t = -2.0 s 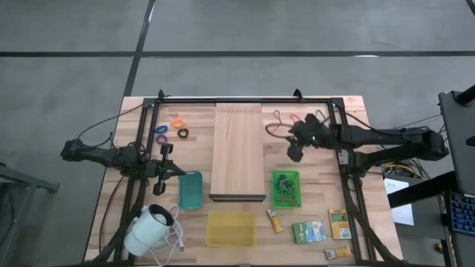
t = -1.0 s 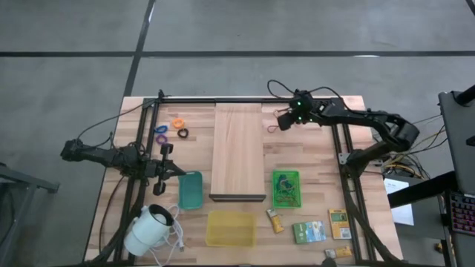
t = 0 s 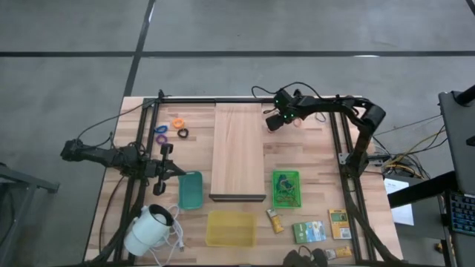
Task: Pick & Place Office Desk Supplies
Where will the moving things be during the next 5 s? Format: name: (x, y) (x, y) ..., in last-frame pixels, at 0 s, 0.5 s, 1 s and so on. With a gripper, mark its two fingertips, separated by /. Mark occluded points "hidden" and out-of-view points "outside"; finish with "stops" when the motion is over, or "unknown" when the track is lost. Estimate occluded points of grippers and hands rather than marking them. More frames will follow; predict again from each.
long thin dark red rubber band: (275, 122) (275, 122) (275, 122) (275, 122) (276, 122) (280, 124) (289, 132) (296, 144) (295, 166) (292, 180) (289, 190)
robot's right gripper: (277, 121)/(281, 119) (280, 120)/(283, 119) (278, 122)/(281, 121) (280, 122)/(281, 122) (281, 121)/(281, 121) (289, 123)/(289, 123) (296, 118)/(296, 118) (304, 130)/(304, 130) (299, 155)/(299, 155) (297, 175)/(297, 175) (293, 181)/(293, 181)

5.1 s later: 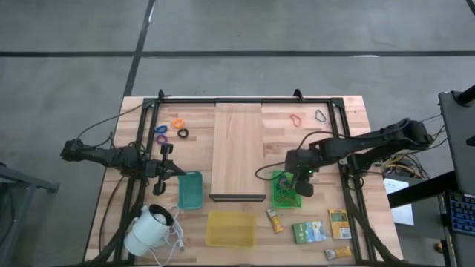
robot's right gripper: (293, 181)/(293, 181) (292, 174)/(292, 174) (300, 174)/(300, 174) (300, 178)/(300, 175) (303, 181)/(303, 177) (301, 182)/(301, 178) (300, 182)/(300, 179) (300, 181)/(300, 180) (300, 180)/(300, 180) (299, 177)/(299, 177) (294, 178)/(294, 178)

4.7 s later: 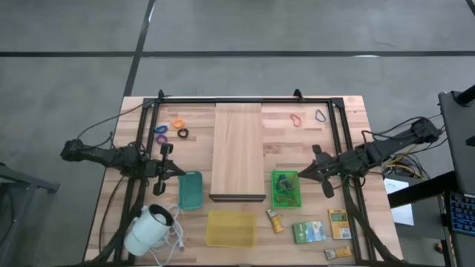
long thin dark red rubber band: (292, 186) (287, 189) stops
robot's right gripper: (298, 176)/(298, 176) (291, 181)/(291, 181) (288, 188)/(288, 188) (287, 190)/(287, 189) (286, 193)/(286, 187) (284, 182)/(286, 175) (293, 142)/(298, 138) (293, 119)/(298, 117) (291, 120)/(296, 118) (289, 123)/(295, 121) (288, 126)/(294, 124)

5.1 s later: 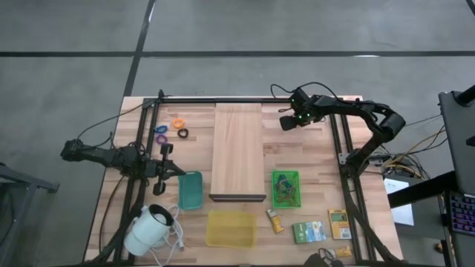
robot's right gripper: (289, 126)/(294, 124) (291, 131)/(296, 130) (290, 125)/(296, 124) (287, 120)/(292, 119) (291, 122)/(296, 120) (291, 122)/(297, 122) (290, 123)/(296, 123) (289, 125)/(294, 125) (288, 118)/(291, 115) (297, 123)/(300, 119) (294, 128)/(297, 125)

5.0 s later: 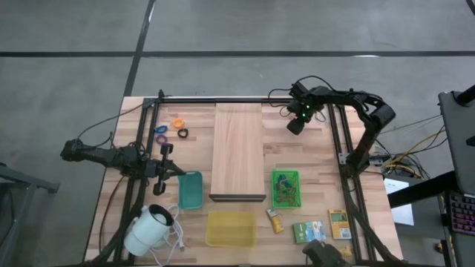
small orange-red rubber band: hidden hidden hidden hidden hidden (292, 140) (289, 172) (286, 182) (283, 185) stops
robot's right gripper: (294, 128)/(297, 125) (292, 125)/(294, 123) (293, 124)/(293, 124) (293, 122)/(293, 122) (297, 123)/(297, 123) (296, 138)/(296, 138) (289, 169)/(289, 169) (287, 182)/(287, 182) (286, 188)/(286, 188) (286, 189)/(286, 186) (285, 186)/(285, 180)

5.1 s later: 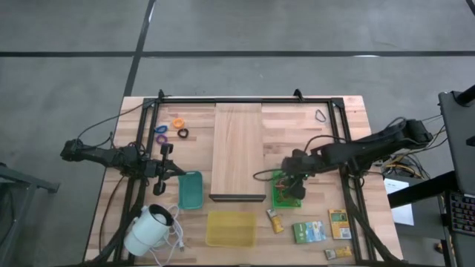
robot's right gripper: (284, 183)/(285, 177) (295, 158)/(298, 153) (310, 125)/(315, 123) (310, 111)/(315, 111) (303, 112)/(308, 113) (304, 113)/(308, 114) (311, 112)/(316, 113) (310, 116)/(315, 117) stops

